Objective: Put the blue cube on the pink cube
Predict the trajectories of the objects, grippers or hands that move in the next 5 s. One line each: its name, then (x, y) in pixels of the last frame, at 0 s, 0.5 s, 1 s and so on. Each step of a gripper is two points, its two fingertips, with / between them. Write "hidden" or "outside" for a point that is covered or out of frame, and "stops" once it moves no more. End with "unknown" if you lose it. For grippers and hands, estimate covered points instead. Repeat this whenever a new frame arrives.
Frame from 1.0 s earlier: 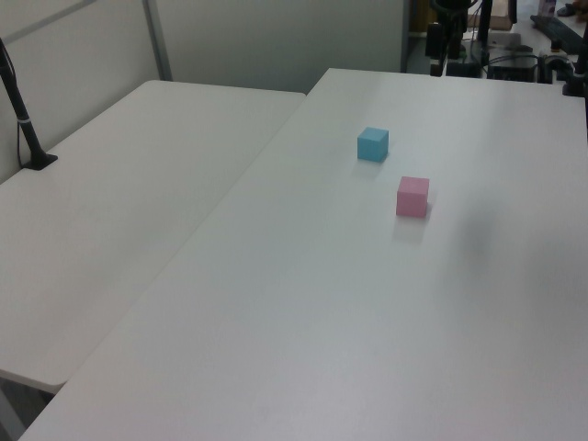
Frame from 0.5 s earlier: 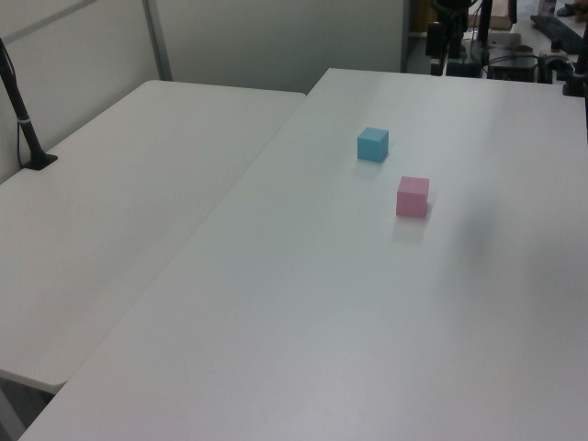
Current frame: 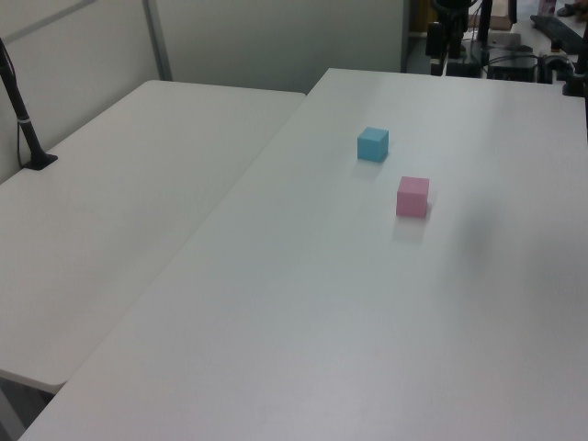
blue cube: (373, 144) (373, 144) (373, 144) (373, 144) (373, 144) (372, 141) (368, 133) (385, 126) (403, 169) (409, 175) (415, 164)
pink cube: (413, 197) (413, 197) (413, 197) (413, 197) (413, 197) (413, 197) (413, 197) (413, 197) (413, 197) (414, 196) (419, 186)
gripper: (453, 59)/(437, 76) (444, 64)/(430, 80) (418, 107)/(407, 126) (405, 123)/(396, 143) (394, 116)/(381, 136) (385, 137)/(370, 156) (376, 133)/(365, 146) (392, 126)/(383, 139) (408, 168)/(403, 182) (414, 174)/(409, 188) (421, 163)/(415, 176)

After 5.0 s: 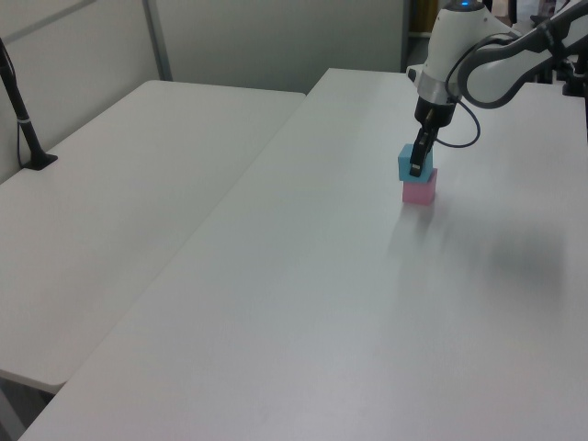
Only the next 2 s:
blue cube: (415, 163) (423, 148) (423, 157) (425, 161) (425, 163)
gripper: (422, 161)/(415, 175) (430, 147)/(423, 160) (428, 154)/(422, 169) (431, 151)/(423, 171) (453, 105)/(445, 124)

